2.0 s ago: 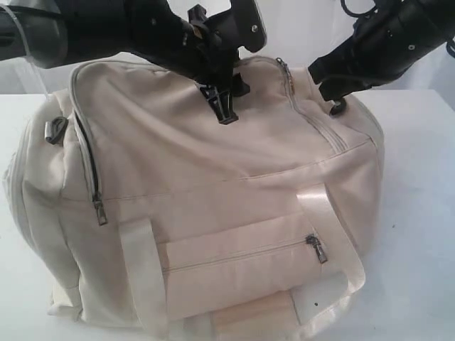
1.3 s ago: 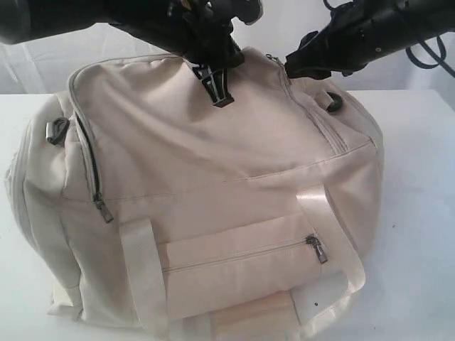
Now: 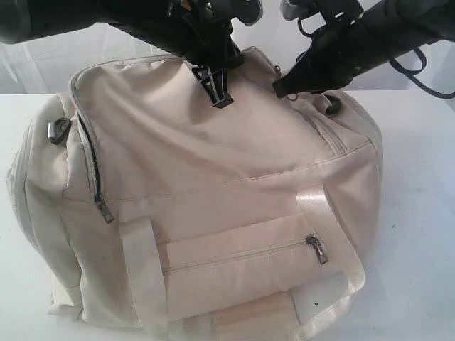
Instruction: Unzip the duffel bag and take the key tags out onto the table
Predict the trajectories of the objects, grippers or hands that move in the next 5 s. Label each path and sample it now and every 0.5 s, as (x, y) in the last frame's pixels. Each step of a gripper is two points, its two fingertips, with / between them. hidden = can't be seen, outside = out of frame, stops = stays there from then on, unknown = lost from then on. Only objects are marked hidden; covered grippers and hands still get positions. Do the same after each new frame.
beige duffel bag: (197, 193) (197, 193) (197, 193) (197, 193) (197, 193) (197, 193) (197, 195) (198, 200) stops
robot's left gripper: (238, 58)/(240, 63) (238, 56)/(240, 61) (238, 56)/(240, 61) (238, 56)/(240, 61) (238, 59)/(240, 63) (229, 62)/(232, 66) (255, 120)/(258, 123) (232, 178)/(268, 192) (242, 187)/(296, 217) (133, 211)/(181, 251) outside
robot's right gripper: (289, 89)/(289, 89) (301, 112)/(302, 112) (331, 123)/(331, 123) (370, 189)/(371, 188) (362, 180)/(369, 177) (359, 137)/(400, 125) (355, 145)/(397, 138) (351, 156)/(393, 151) (348, 154)/(389, 151) (349, 41)/(392, 41) (348, 74)/(390, 65)

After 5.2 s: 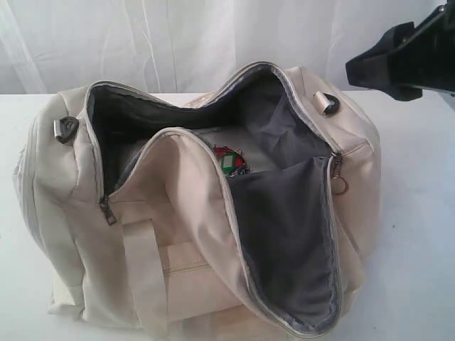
robot's left gripper: outside outside outside outside outside outside (25, 183)/(27, 186) (75, 197)/(78, 200) (80, 183)/(115, 181) (94, 203)/(138, 187) (93, 198)/(135, 177)
robot's right gripper: (348, 75)/(390, 64) (371, 16)/(393, 10) (379, 20)/(394, 14) (379, 23)/(389, 20) (328, 29)/(329, 29) (217, 134)/(218, 134) (181, 213)/(181, 213) (145, 234)/(145, 234) (144, 238)/(144, 238) (136, 229)/(136, 229) (139, 229)/(139, 229)

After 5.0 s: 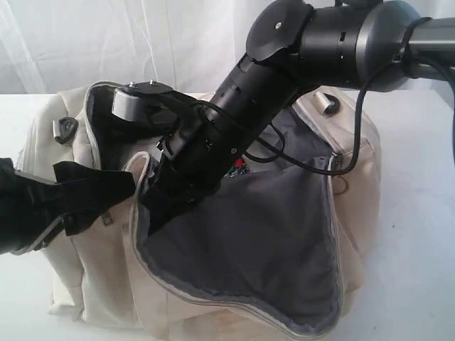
robot's left gripper: (93, 198)/(135, 177) (101, 217)/(146, 204) (103, 227)/(148, 220) (122, 232)/(127, 231) (51, 279)/(55, 277) outside outside outside/(35, 238) outside (13, 181)/(16, 184) outside/(3, 169)
robot's right gripper: (139, 229)/(139, 229) (139, 219)/(139, 219) (134, 218)/(134, 218) (169, 228)/(169, 228) (190, 203)/(190, 203) (195, 212)/(195, 212) (231, 195)/(231, 195) (251, 208)/(251, 208) (220, 158)/(220, 158) (209, 126)/(209, 126) (211, 118)/(211, 118)

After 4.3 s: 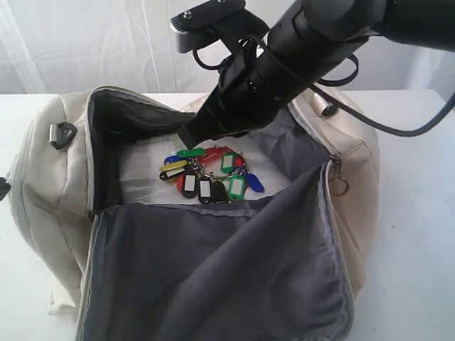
ring of colourful key tags: (211, 173) (211, 173) (211, 173) (211, 173) (211, 174) (211, 177) (213, 178) (216, 177) (217, 178) (217, 178) (214, 155)
robot's left gripper: outside (9, 172)/(12, 175) outside outside stops
robot's right gripper: (210, 134)/(210, 134) (212, 119)/(212, 119) (208, 138)/(208, 138) (190, 152)/(210, 141) (181, 168)/(220, 145) (183, 188)/(221, 166) (190, 191)/(213, 178) (199, 179)/(211, 173) (198, 159)/(211, 152) (193, 186)/(221, 170) (197, 133)/(208, 128)

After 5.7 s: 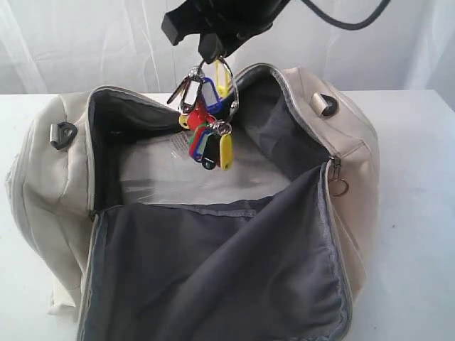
ring of colourful key tags: (208, 114) (249, 92) (287, 75) (330, 135) (388, 203) (418, 256) (411, 268) (404, 280) (398, 290) stops
robot's right gripper: (204, 60)/(217, 54) (235, 13)/(250, 6) outside (348, 47)/(366, 39) (397, 139)/(414, 130) (435, 196)/(452, 186) (401, 214)/(415, 205) (404, 225)/(421, 215) (383, 231)/(438, 199) (351, 211)/(412, 188) (332, 159)/(332, 159)

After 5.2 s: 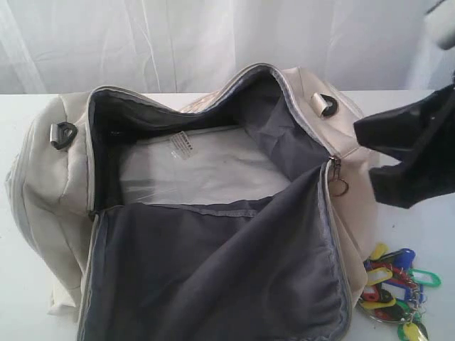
robot's right gripper: (355, 137)/(355, 137) (379, 122)/(379, 122) stops

